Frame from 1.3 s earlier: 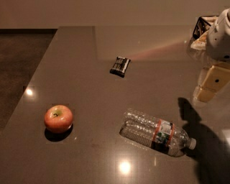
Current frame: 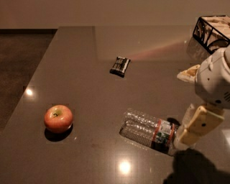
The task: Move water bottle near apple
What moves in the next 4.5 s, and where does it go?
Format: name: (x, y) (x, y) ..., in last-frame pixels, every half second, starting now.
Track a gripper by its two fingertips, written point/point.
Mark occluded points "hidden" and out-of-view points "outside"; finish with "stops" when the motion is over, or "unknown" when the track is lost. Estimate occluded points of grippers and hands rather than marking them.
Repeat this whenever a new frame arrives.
clear plastic water bottle: (157, 132) (157, 132) (157, 132) (157, 131) (158, 127) (146, 118) (129, 113) (115, 113) (111, 117) (108, 120)
robot gripper: (178, 146)/(178, 76) (162, 155)/(166, 86) (146, 164)/(153, 97) (145, 153)/(153, 100) (144, 138)/(150, 110) (134, 129)/(137, 102) (122, 124)/(123, 99) (111, 125)/(112, 102) (107, 129)/(108, 106) (105, 133)/(106, 110)

